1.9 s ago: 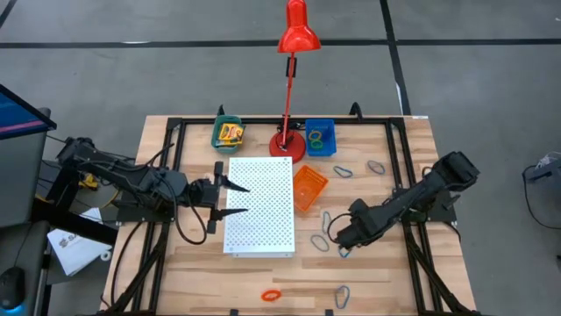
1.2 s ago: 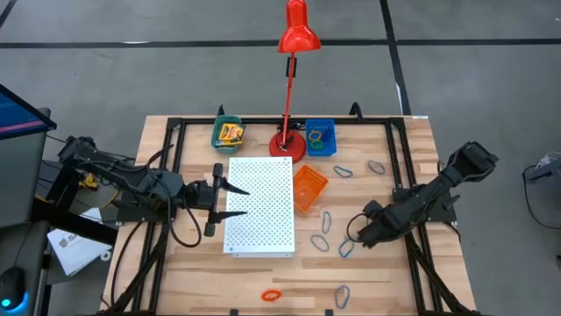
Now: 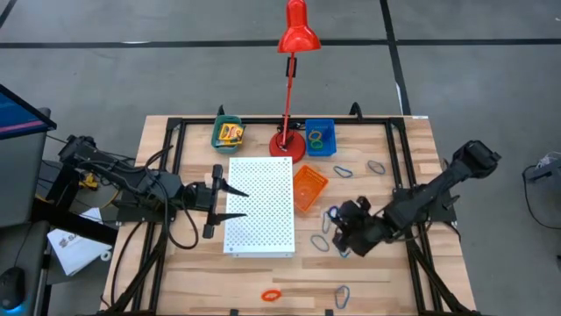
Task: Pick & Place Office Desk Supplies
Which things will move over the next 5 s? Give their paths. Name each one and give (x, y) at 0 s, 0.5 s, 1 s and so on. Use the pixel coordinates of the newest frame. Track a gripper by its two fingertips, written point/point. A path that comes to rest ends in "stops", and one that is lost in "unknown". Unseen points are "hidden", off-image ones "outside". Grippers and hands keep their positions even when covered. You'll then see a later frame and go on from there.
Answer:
dark blue carabiner: (333, 213) (316, 162) (326, 136) (326, 138) (319, 141) stops
robot's left gripper: (249, 196)/(247, 214) (249, 197)/(247, 214) (249, 197)/(247, 214) (249, 197)/(247, 214) (249, 197)/(247, 214) (249, 197)/(247, 214) (249, 197)/(247, 214) (249, 197)/(247, 214) (229, 266)/(218, 281) (245, 293)/(239, 307) (262, 296)/(257, 308)
robot's right gripper: (332, 219)/(332, 219) (313, 166)/(313, 166) (324, 137)/(324, 137) (323, 135)/(324, 134) (319, 135)/(324, 131) (327, 198)/(331, 193) (314, 267)/(315, 260) (292, 306)/(292, 298) (295, 290)/(295, 280) (297, 281)/(297, 271) (302, 292)/(302, 281)

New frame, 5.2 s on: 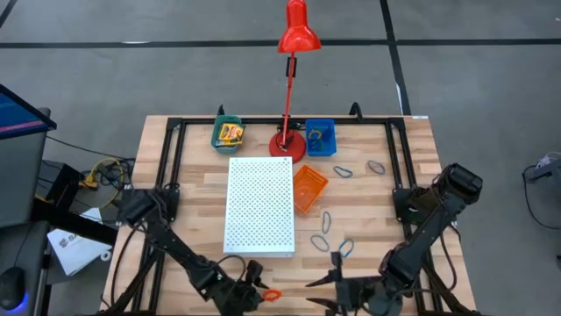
orange carabiner: (271, 295) (271, 295) (270, 293) (266, 291) (279, 266) (285, 253) (287, 247) (288, 228) (301, 182) (316, 144) (320, 138)
robot's left gripper: (267, 290)/(262, 301) (270, 299)/(264, 310) (271, 297)/(268, 304) (267, 295)/(266, 296) (278, 273)/(277, 274) (288, 254)/(288, 255) (287, 251)/(286, 253) (273, 244)/(270, 252) (243, 215)/(240, 228) (242, 217)/(238, 229) (242, 210)/(239, 222)
robot's right gripper: (306, 298)/(305, 286) (308, 300)/(307, 288) (308, 300)/(307, 288) (308, 299)/(307, 287) (298, 280)/(297, 269) (289, 255)/(288, 241) (286, 242)/(286, 241) (290, 223)/(290, 223) (302, 170)/(302, 169) (323, 124)/(323, 124) (321, 134)/(322, 134)

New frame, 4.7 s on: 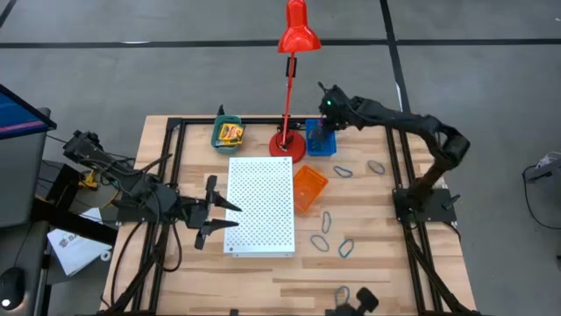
gray carabiner: (376, 167) (376, 167) (376, 167) (376, 167) (376, 167) (376, 167) hidden hidden (317, 182) (310, 186) (306, 190)
robot's right gripper: (324, 124)/(324, 124) (319, 135)/(320, 134) (321, 132)/(328, 126) (352, 162)/(358, 158) (364, 162)/(371, 160) (367, 167)/(373, 165) (369, 164)/(370, 163) (350, 174)/(350, 174) (323, 182)/(323, 182) (311, 180)/(311, 180) (310, 181)/(313, 177)

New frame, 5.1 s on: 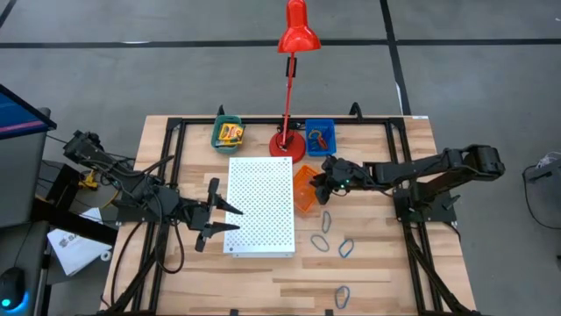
robot's right gripper: (310, 182)/(313, 177) (326, 180)/(331, 174) (341, 174)/(347, 171) (345, 172)/(351, 170) (350, 174)/(350, 174) (339, 180)/(339, 180) (343, 180)/(344, 180) (346, 183)/(356, 178) (345, 181)/(353, 177) (346, 179)/(346, 179) (340, 182)/(341, 182)

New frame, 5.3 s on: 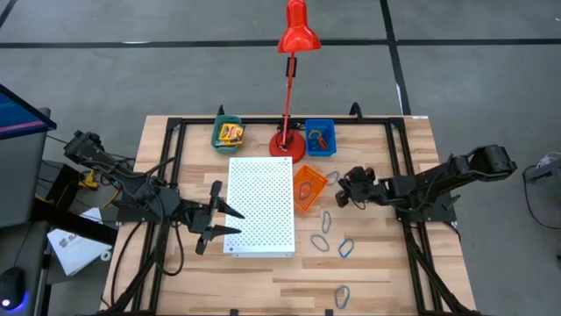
blue-gray carabiner: (331, 178) (330, 176) (328, 175) (329, 176) (331, 179) (333, 182) (333, 181) (333, 181) (333, 181) (326, 182) (319, 183)

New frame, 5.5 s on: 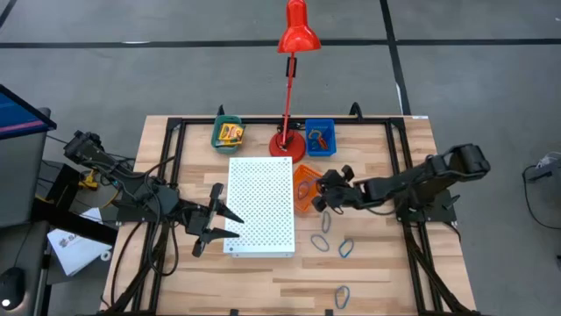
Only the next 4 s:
gray carabiner: (326, 222) (326, 222) (326, 222) (326, 222) (326, 222) (329, 220) (327, 207) (311, 183) (306, 183)
robot's right gripper: (318, 181)/(318, 181) (313, 182)/(319, 176) (321, 210)/(327, 203) (322, 218)/(328, 212) (323, 218)/(329, 214) (330, 215)/(330, 215) (323, 198)/(323, 198) (305, 172)/(305, 172) (305, 173)/(305, 173)

